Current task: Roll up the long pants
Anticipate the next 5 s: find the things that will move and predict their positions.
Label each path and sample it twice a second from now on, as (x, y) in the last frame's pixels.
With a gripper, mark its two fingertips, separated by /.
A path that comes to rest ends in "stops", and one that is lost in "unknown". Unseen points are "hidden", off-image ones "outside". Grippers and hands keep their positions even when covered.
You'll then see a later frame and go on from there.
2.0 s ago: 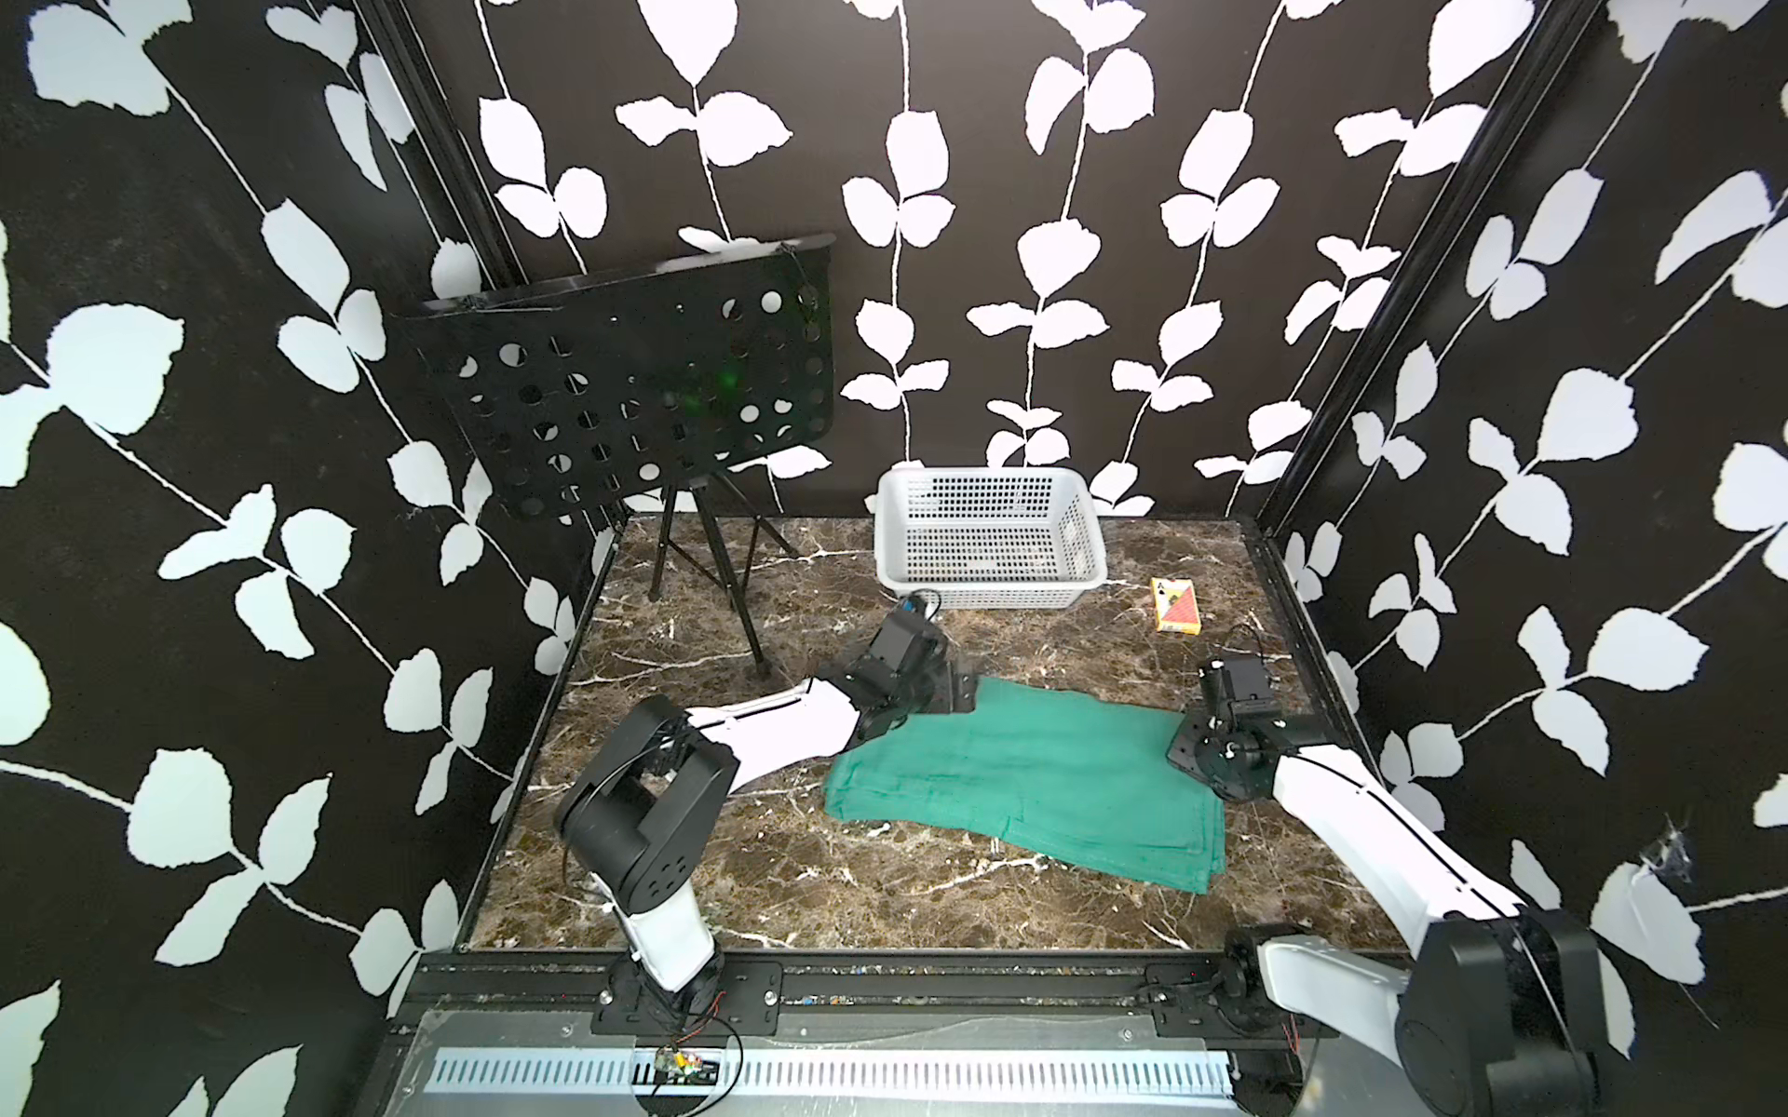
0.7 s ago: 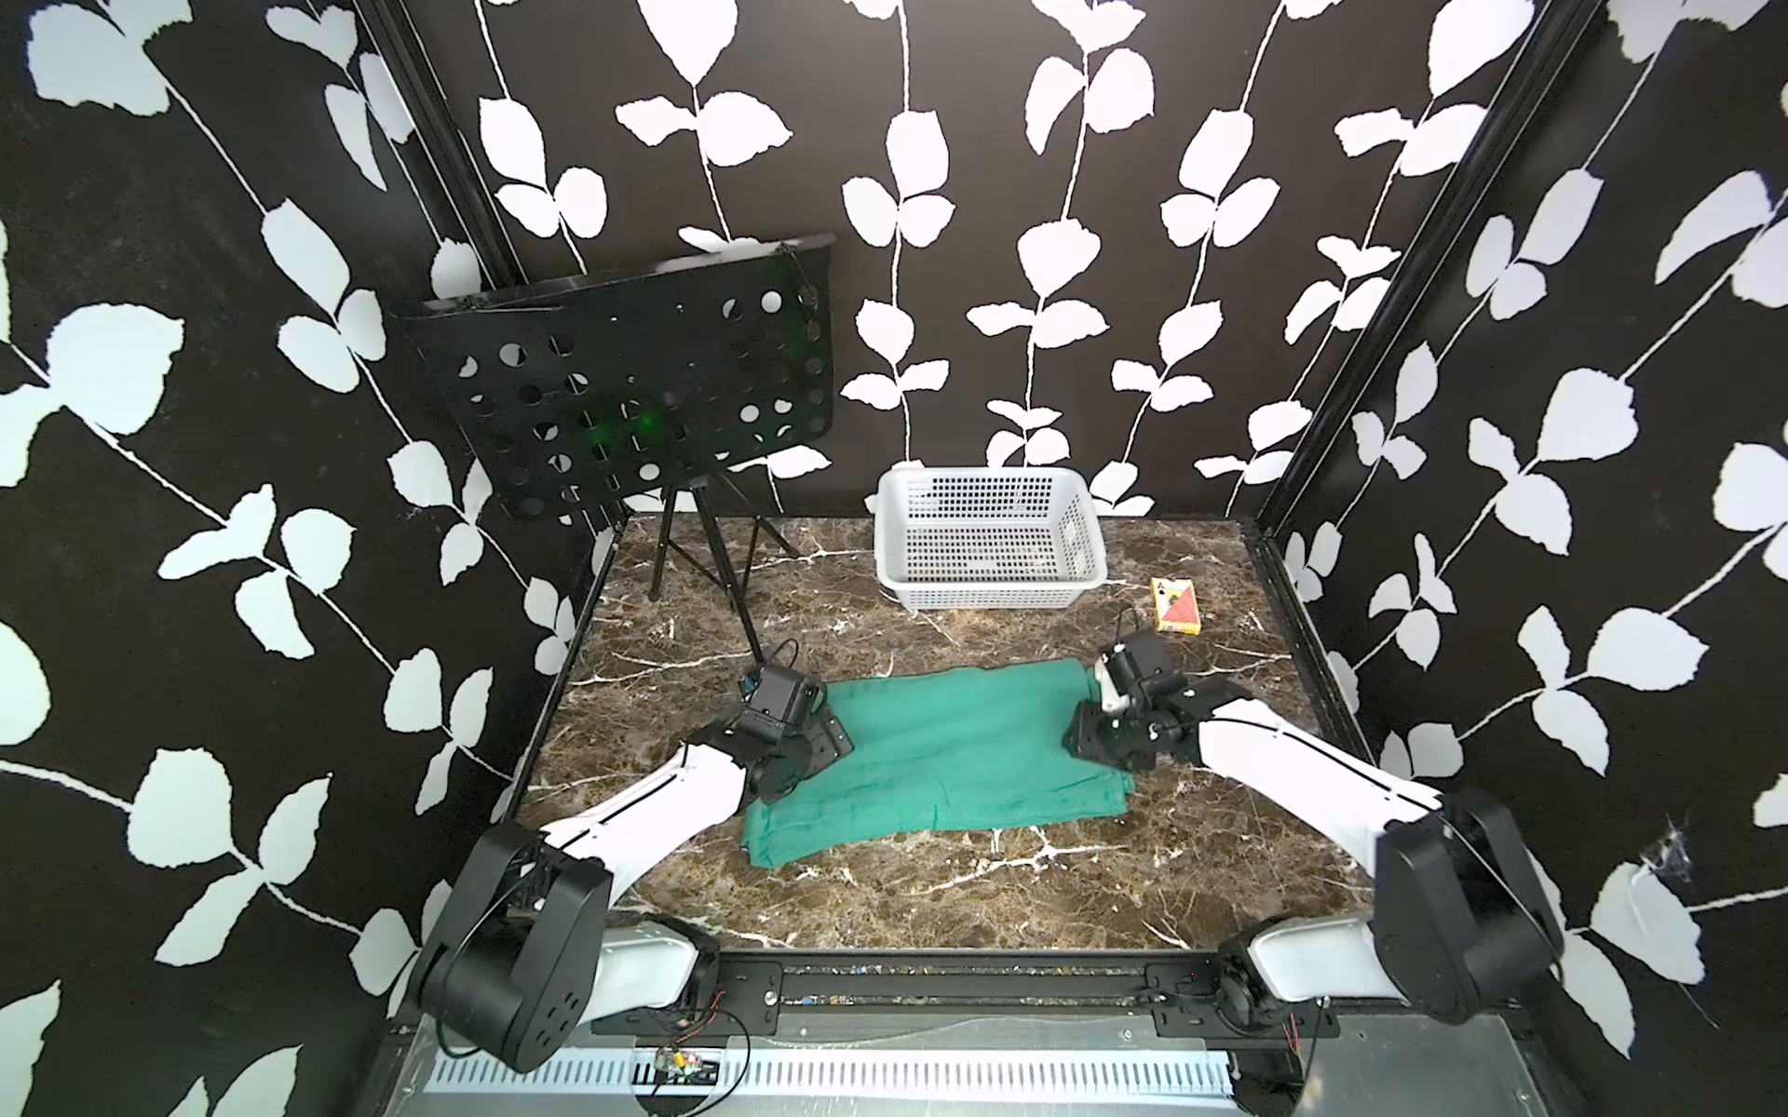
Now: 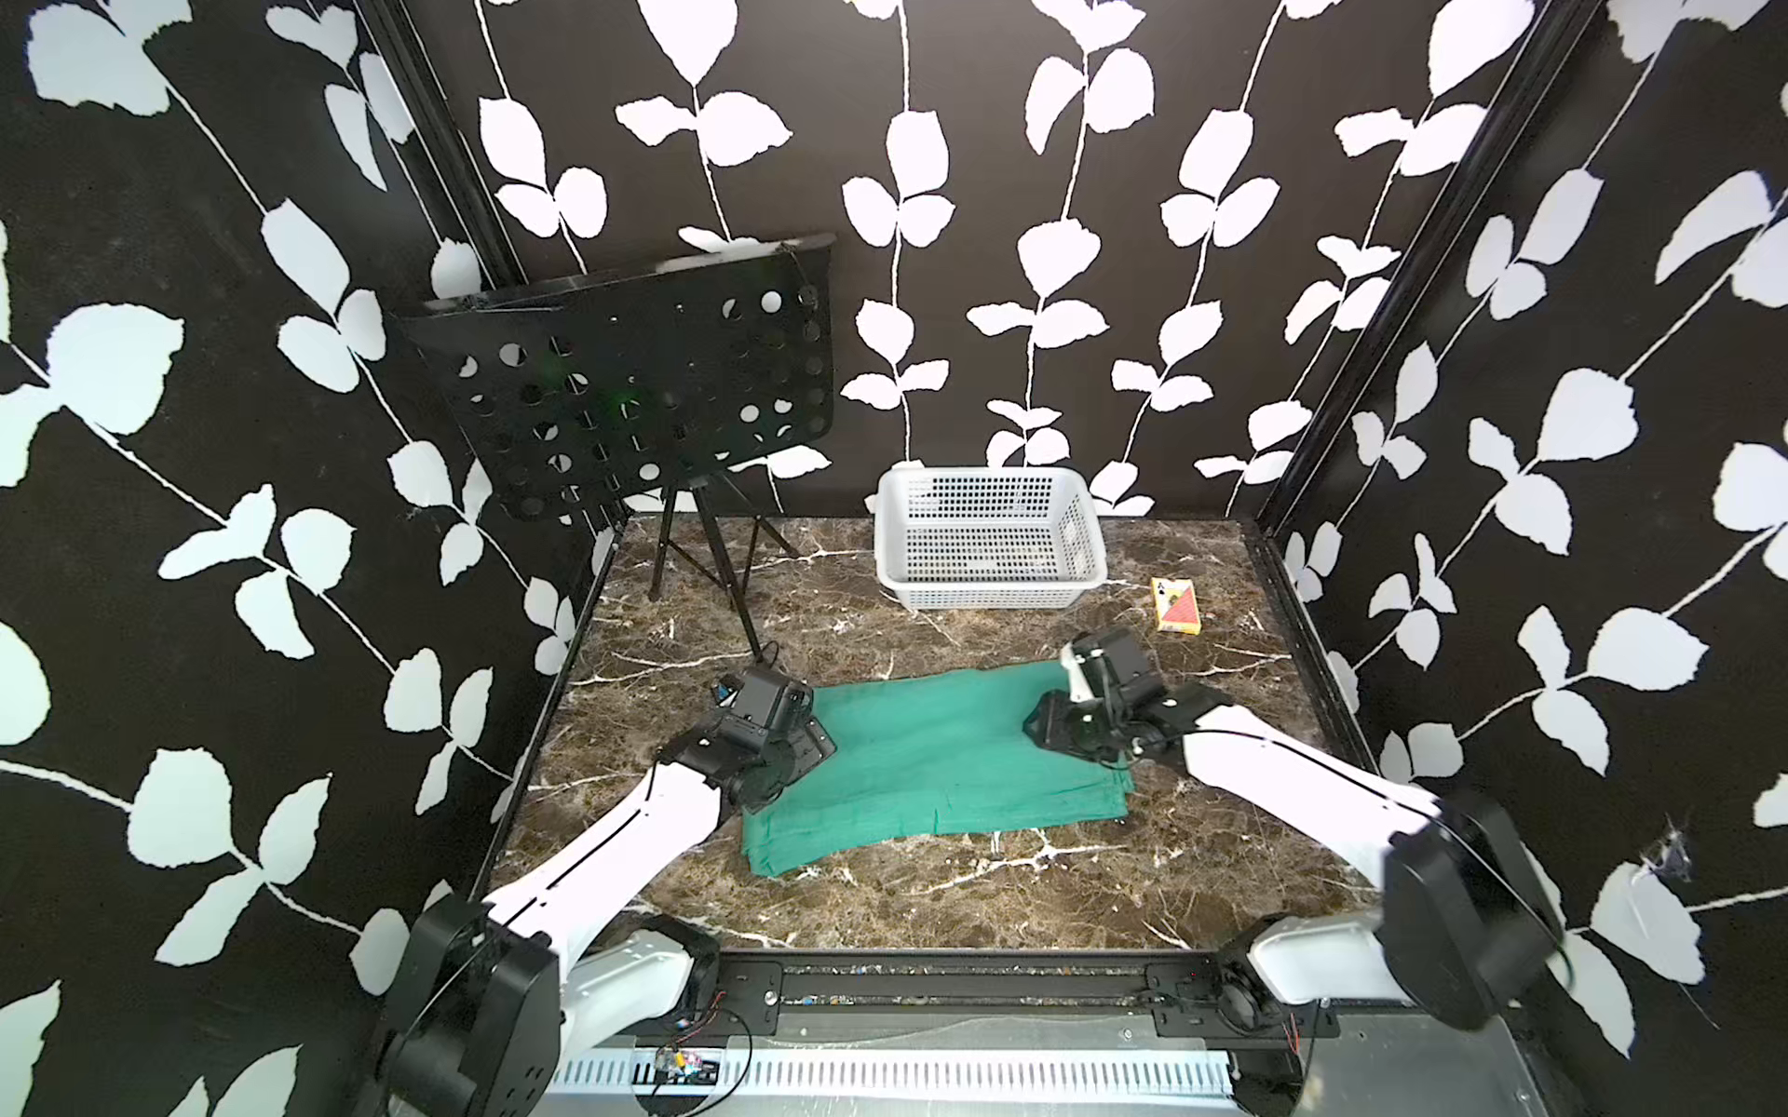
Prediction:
green long pants: (933, 757) (930, 757) (930, 757) (950, 748) (974, 739) (1004, 735) (1006, 737) (1000, 742) (980, 760) (968, 762) (965, 762)
left gripper: (816, 734)/(824, 754) (799, 818)/(785, 843) (830, 737)/(835, 754) (857, 740)/(862, 757) (925, 778)/(925, 797) (972, 761)/(969, 780) (924, 719)/(928, 741) (884, 726)/(887, 746) (858, 758)/(851, 778) (840, 760)/(834, 782) (804, 752)/(783, 788)
right gripper: (1025, 734)/(1037, 712) (1023, 740)/(1034, 720) (1039, 737)/(1048, 715) (1077, 704)/(1086, 684) (1104, 695)/(1114, 674) (1114, 751)/(1128, 730) (1113, 739)/(1127, 720) (1122, 732)/(1136, 711) (1088, 741)/(1100, 719) (1074, 711)/(1083, 689) (938, 858)/(943, 832)

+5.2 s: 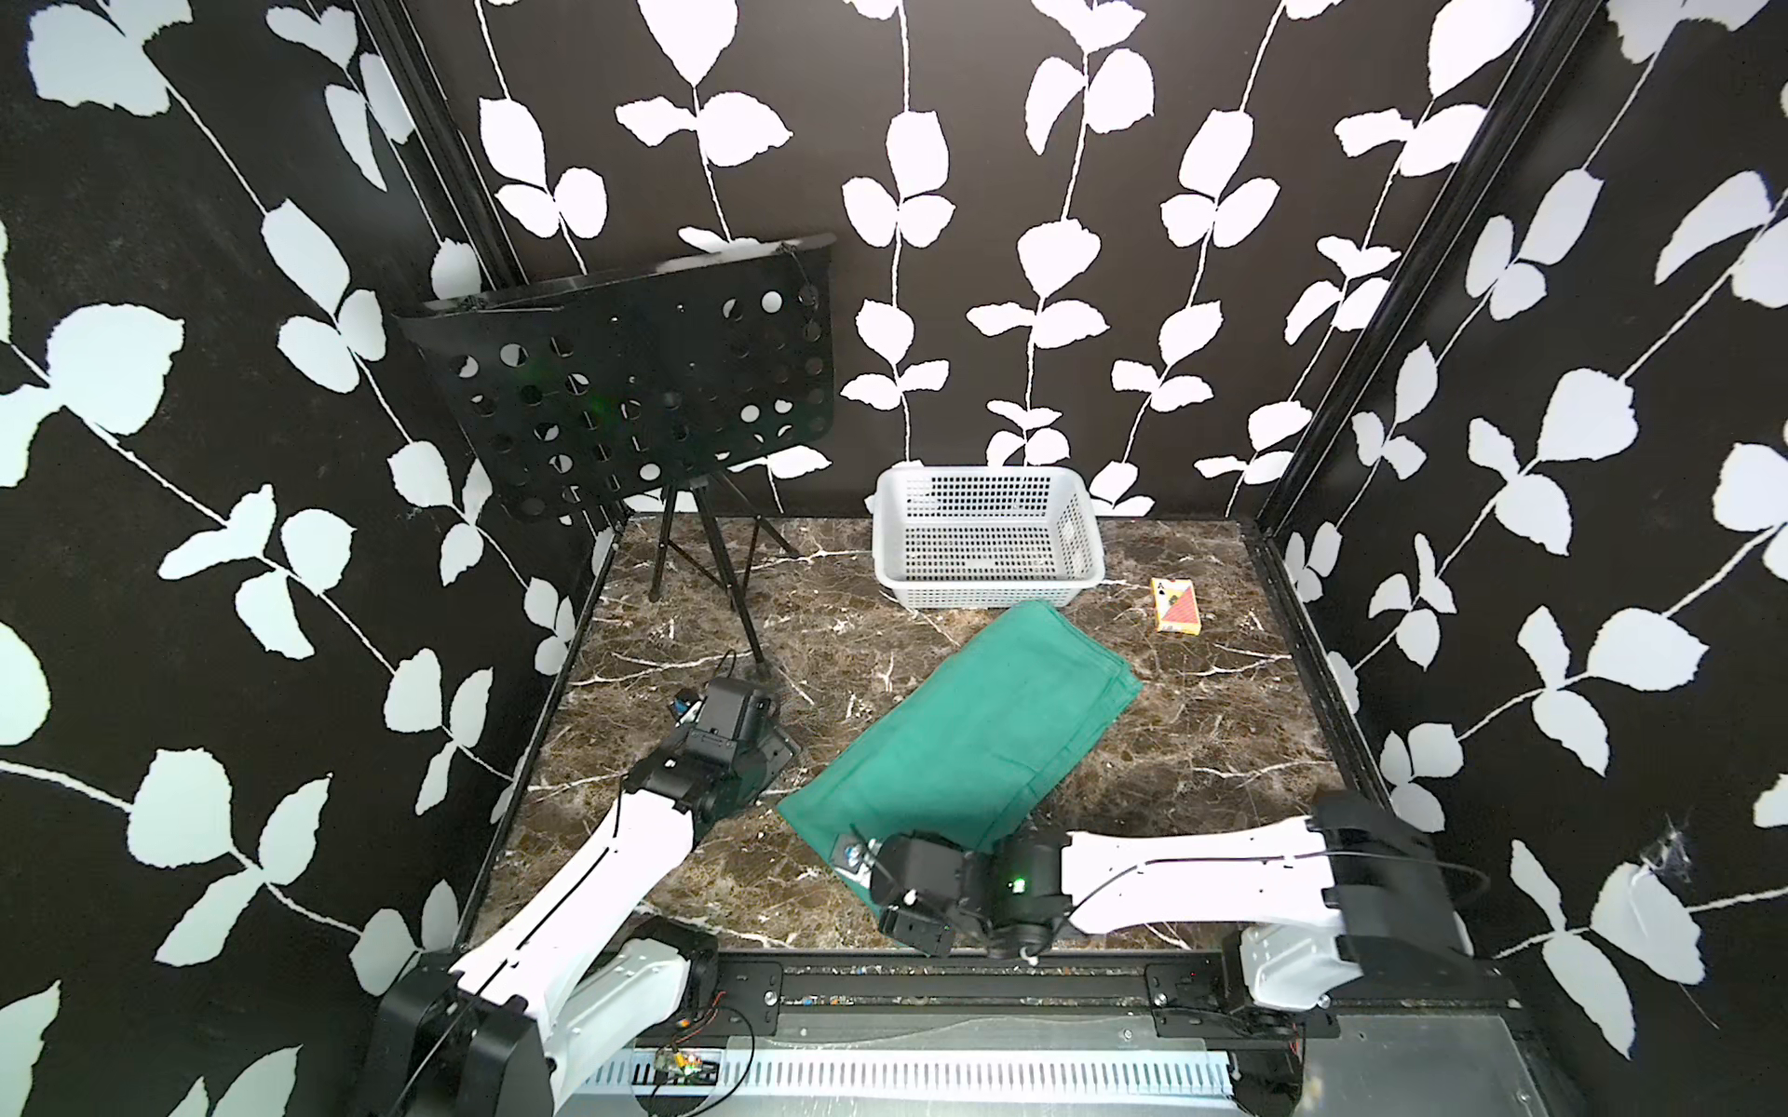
green long pants: (964, 762) (964, 762) (964, 761) (972, 753) (981, 751) (985, 756) (986, 757) (986, 757) (991, 757) (999, 752) (1009, 749)
left gripper: (791, 751)/(768, 790) (777, 765)/(754, 802) (764, 776)/(744, 809) (795, 781)/(782, 805) (824, 788)/(816, 808) (833, 799)/(825, 819) (835, 801)/(827, 821) (835, 795)/(825, 817) (822, 800)/(813, 815) (861, 817)/(850, 836) (903, 819)/(892, 836)
right gripper: (886, 924)/(894, 899) (824, 910)/(824, 885) (814, 896)/(815, 871) (891, 881)/(877, 851) (936, 890)/(909, 857) (936, 916)/(906, 885) (926, 922)/(898, 892) (931, 926)/(902, 896) (952, 897)/(926, 869) (946, 873)/(933, 858) (958, 866)/(944, 855)

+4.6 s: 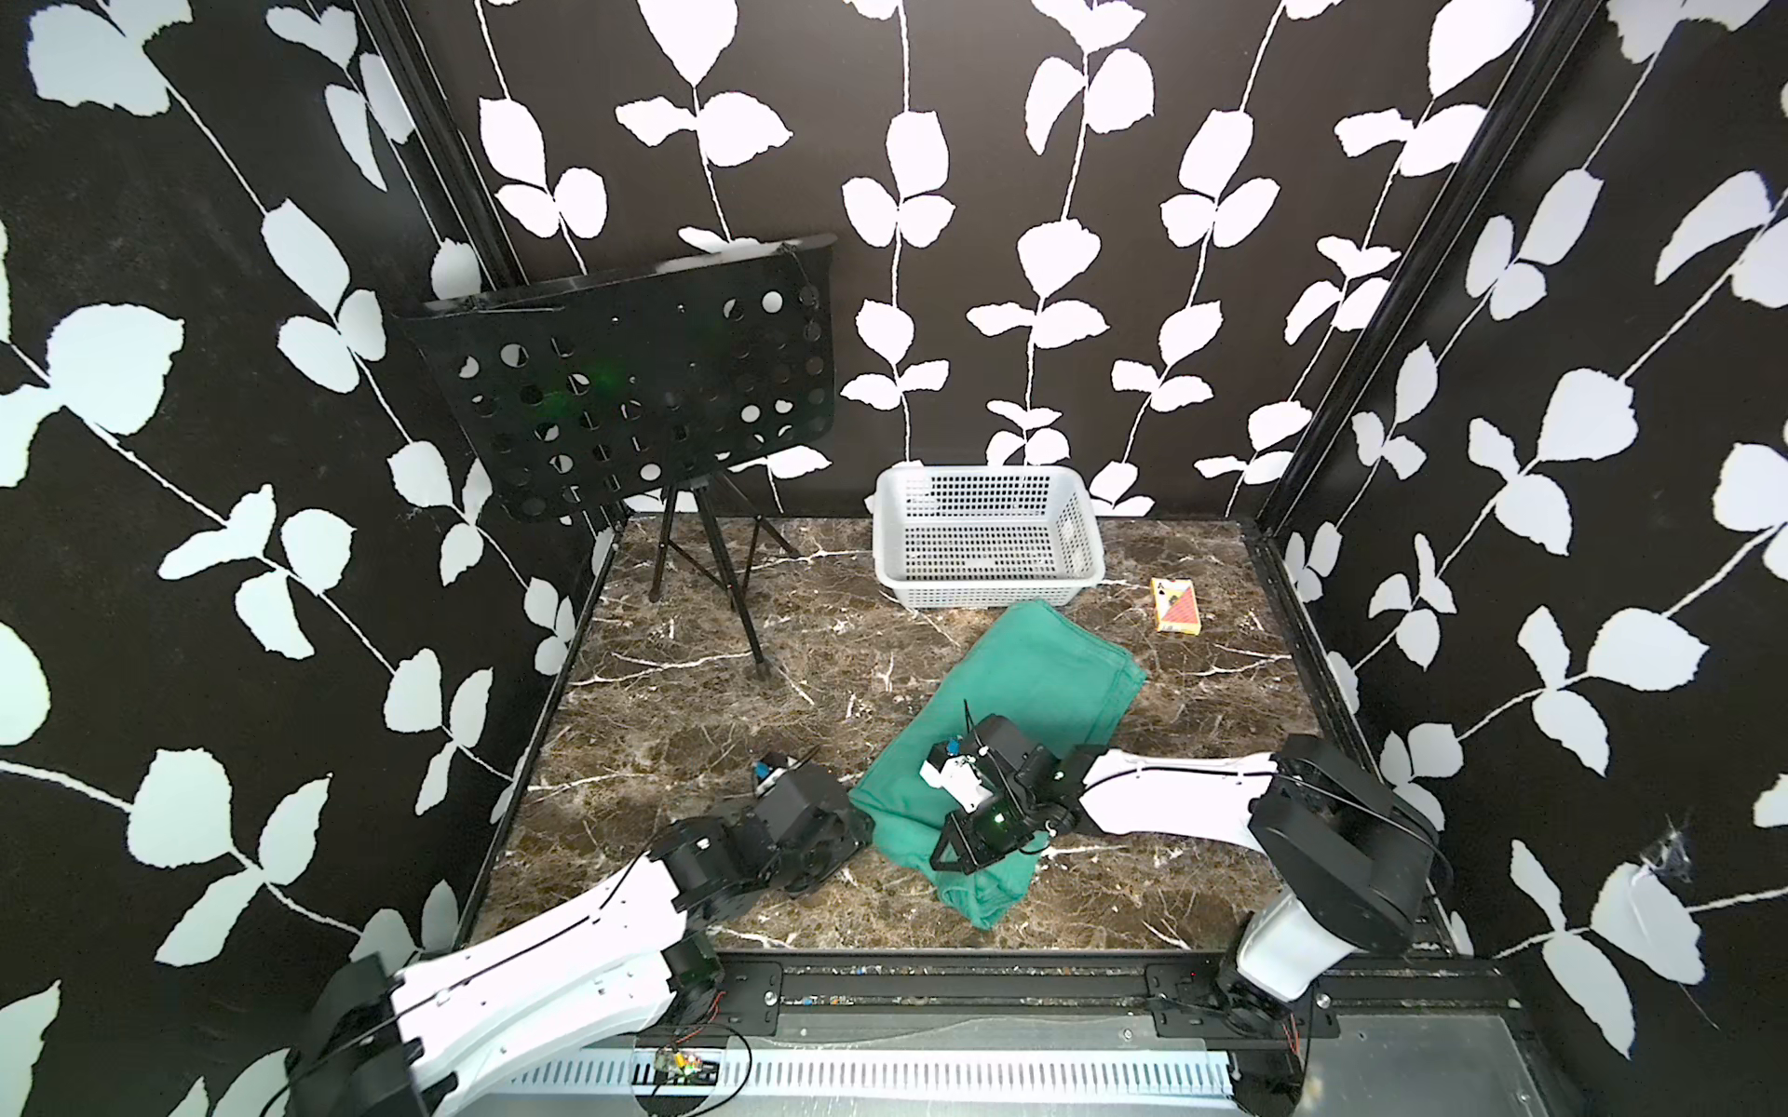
left gripper: (872, 821)/(861, 841) (911, 818)/(900, 835) (925, 813)/(913, 829) (925, 812)/(913, 829) (923, 811)/(912, 828) (922, 810)/(911, 827) (932, 806)/(921, 824) (944, 801)/(933, 820) (939, 790)/(928, 807) (921, 784)/(910, 803) (913, 782)/(902, 801)
right gripper: (944, 868)/(933, 857) (961, 866)/(947, 855) (1013, 870)/(988, 839) (1008, 917)/(983, 884) (1007, 923)/(982, 891) (1006, 929)/(981, 898) (1011, 912)/(987, 886) (1017, 890)/(996, 870) (1028, 888)/(997, 852) (1008, 855)/(986, 838) (1009, 846)/(989, 835)

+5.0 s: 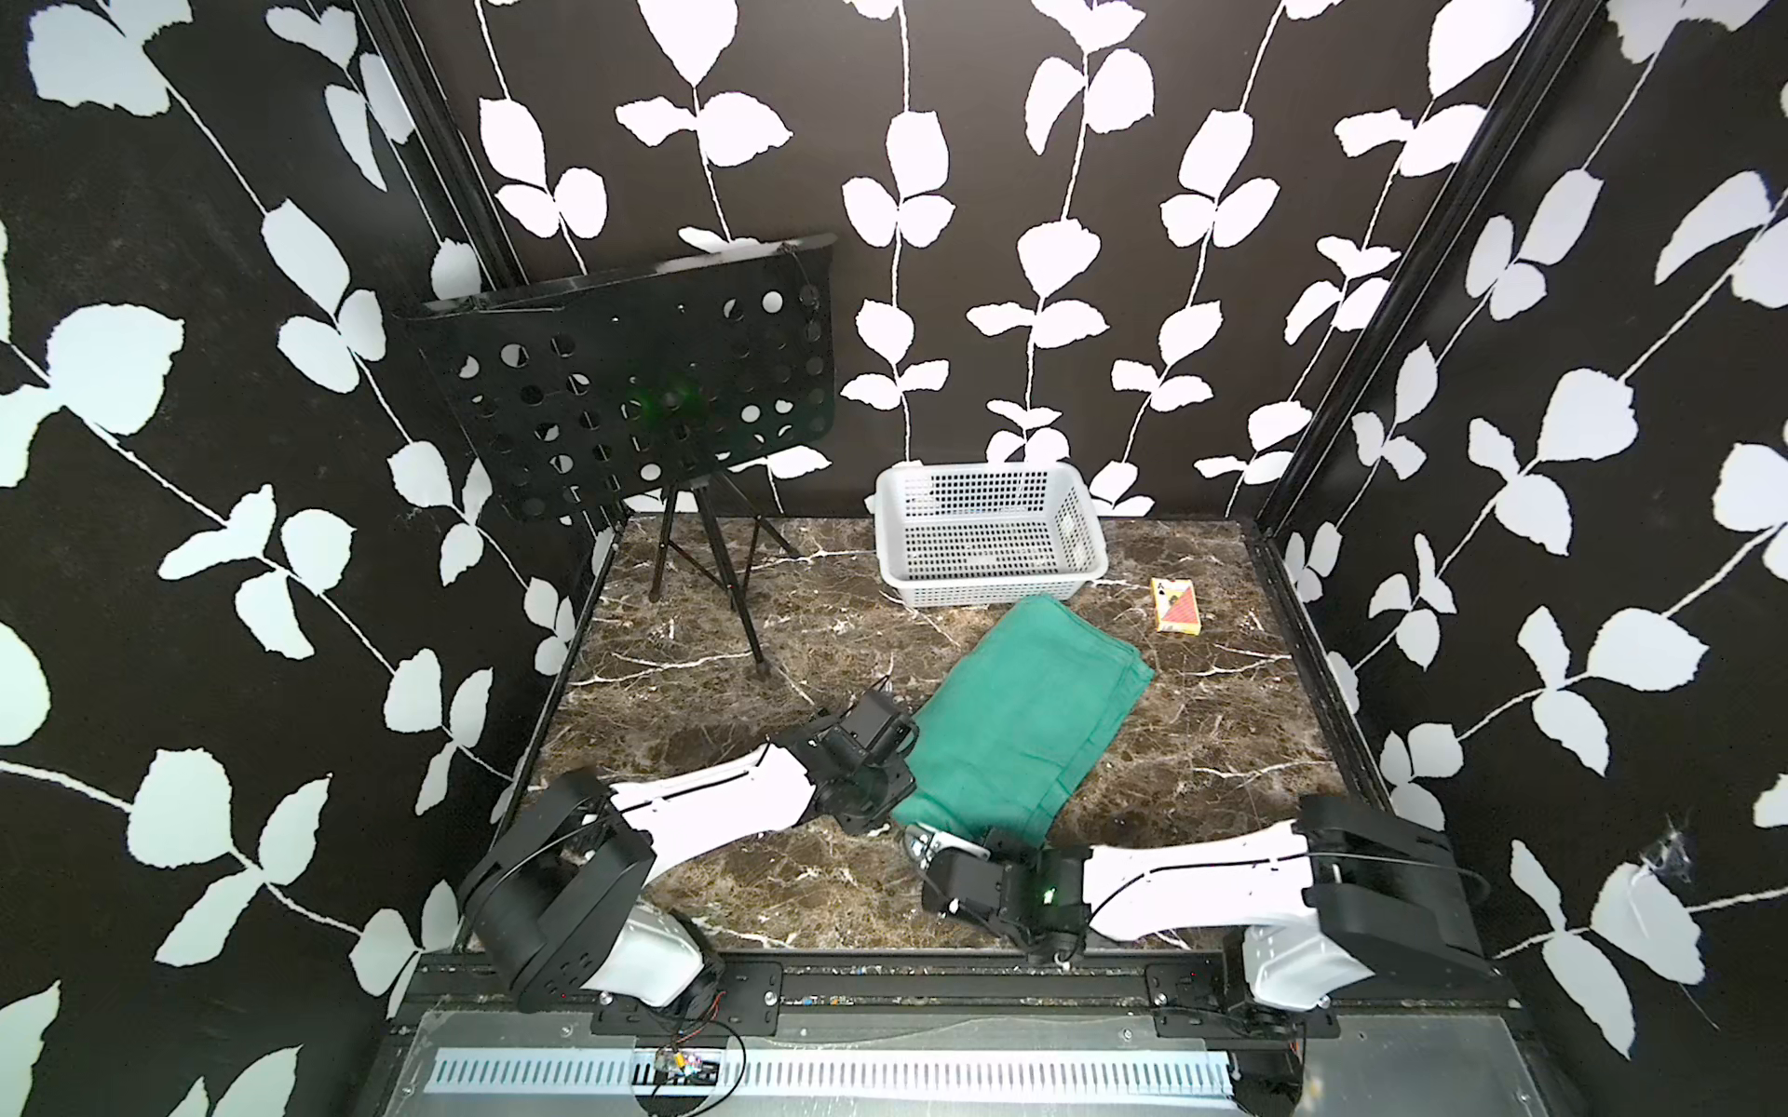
green long pants: (1017, 734) (1024, 732) (1023, 729) (1018, 729) (1015, 727) (1014, 726) (1020, 729) (1013, 731) (975, 737) stops
left gripper: (913, 782)/(902, 801) (942, 784)/(930, 801) (943, 787)/(931, 804) (924, 783)/(912, 800) (917, 782)/(906, 799) (919, 762)/(908, 782) (953, 779)/(939, 796) (923, 769)/(911, 785) (891, 787)/(880, 804) stops
right gripper: (1009, 846)/(989, 835) (999, 858)/(982, 844) (993, 849)/(978, 837) (1001, 886)/(976, 862) (1010, 857)/(986, 841) (1011, 910)/(986, 882) (1009, 863)/(992, 849) (1000, 859)/(986, 847) (989, 866)/(975, 855) (1008, 843)/(988, 831) (1006, 846)/(983, 835)

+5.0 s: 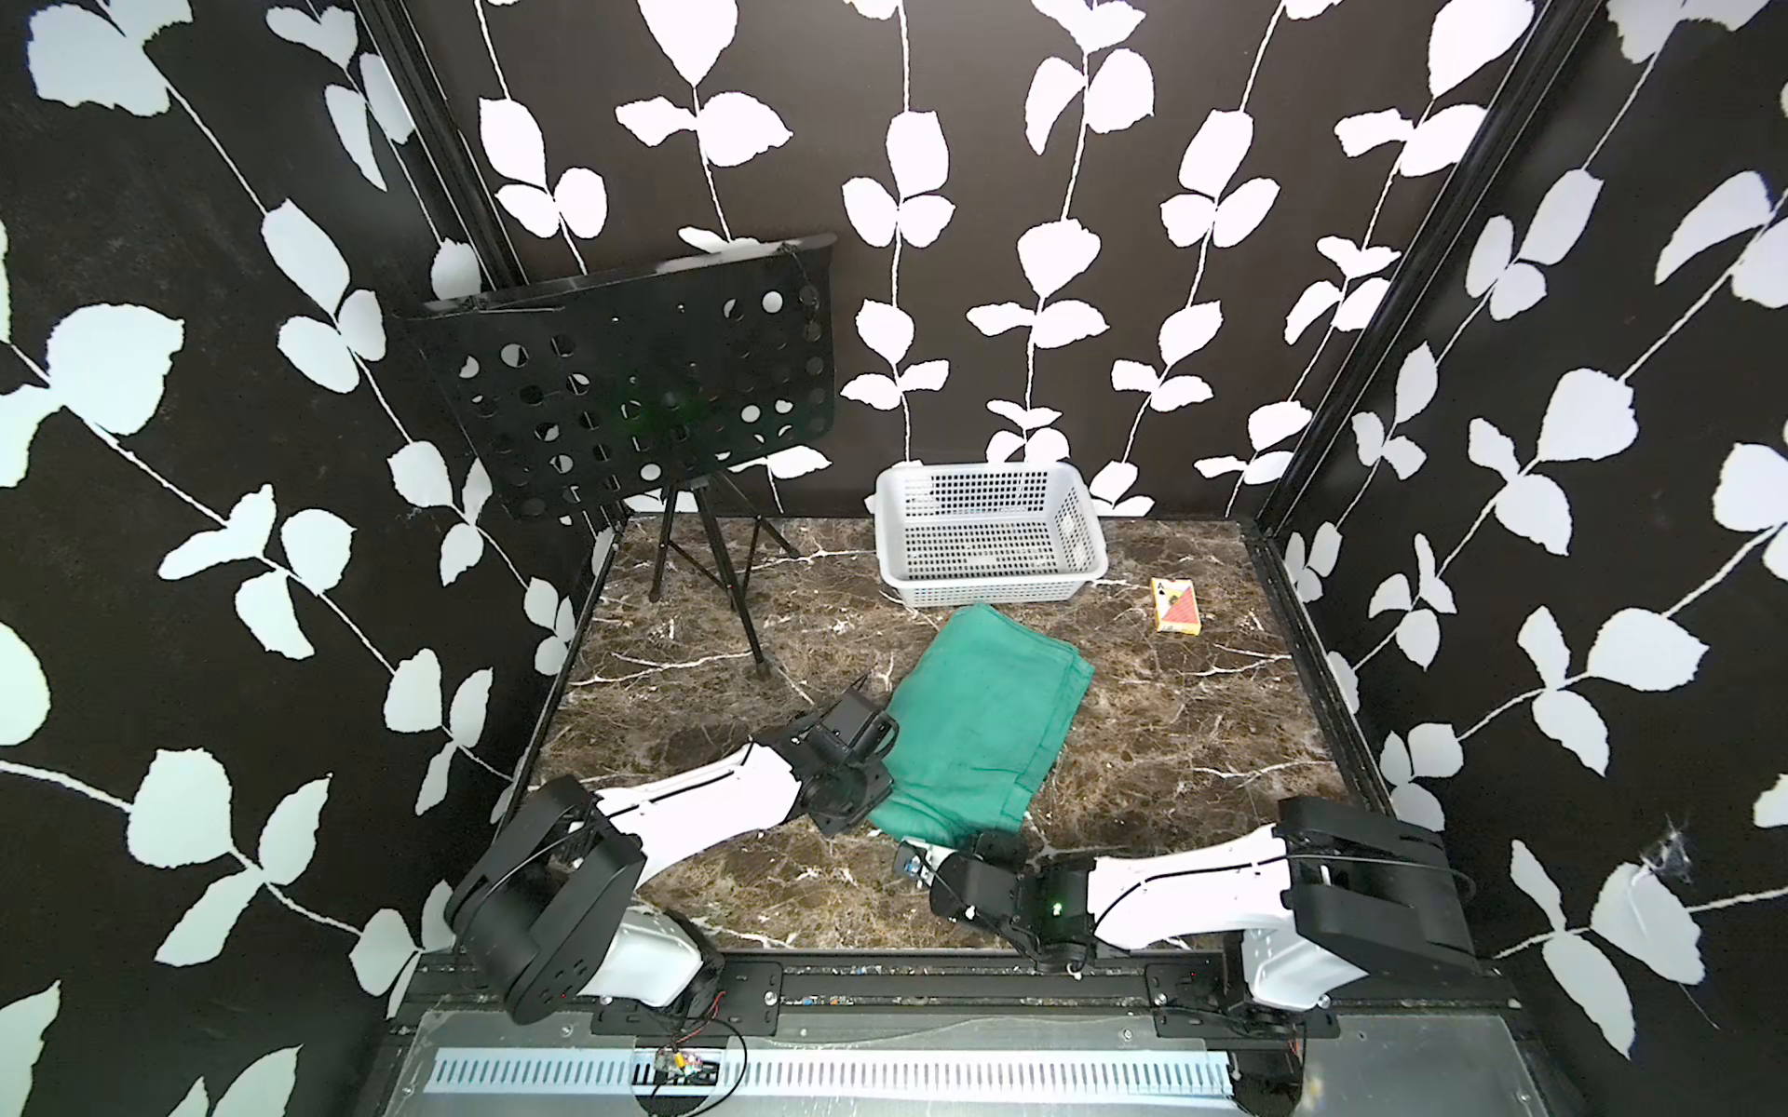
left gripper: (894, 785)/(883, 801) (866, 771)/(855, 790) (896, 781)/(884, 798) (900, 782)/(888, 799) (904, 778)/(893, 794) (907, 761)/(896, 780) (919, 763)/(906, 783) stops
right gripper: (1006, 846)/(983, 835) (972, 877)/(942, 846) (948, 850)/(929, 836) (947, 843)/(933, 832) (976, 824)/(956, 813) (996, 865)/(971, 841) (989, 853)/(969, 833) (982, 831)/(966, 817) (1002, 841)/(976, 813) (1012, 819)/(987, 801) (1016, 813)/(994, 799)

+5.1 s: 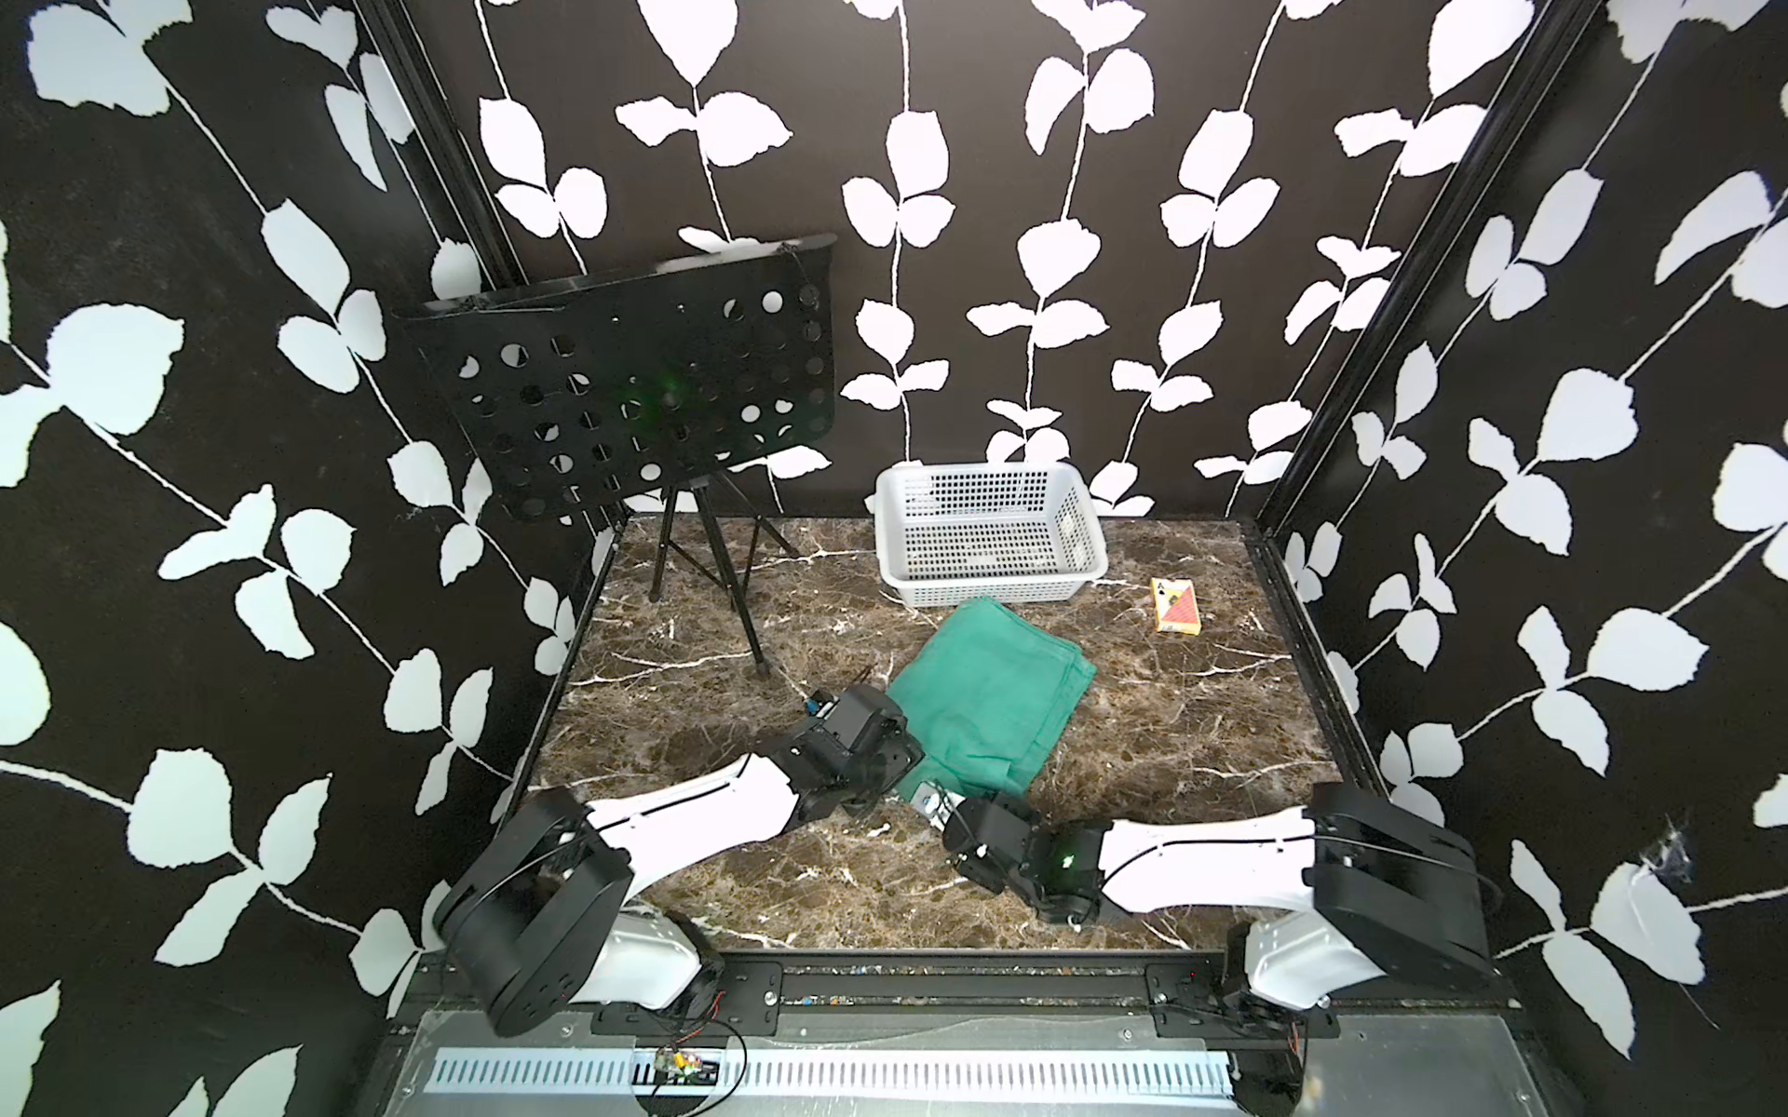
left gripper: (922, 751)/(908, 771) (907, 759)/(896, 778) (917, 760)/(906, 777) (929, 750)/(918, 767) (908, 765)/(896, 782) (886, 779)/(875, 796) (881, 780)/(870, 797) (900, 754)/(888, 774) (913, 748)/(902, 765) stops
right gripper: (1017, 813)/(995, 799) (987, 832)/(962, 813) (979, 830)/(961, 815) (992, 825)/(976, 813) (998, 839)/(976, 823) (980, 884)/(949, 864) (971, 887)/(941, 861) (995, 838)/(967, 810) (981, 813)/(964, 801) (997, 841)/(969, 810) (1001, 813)/(975, 796)

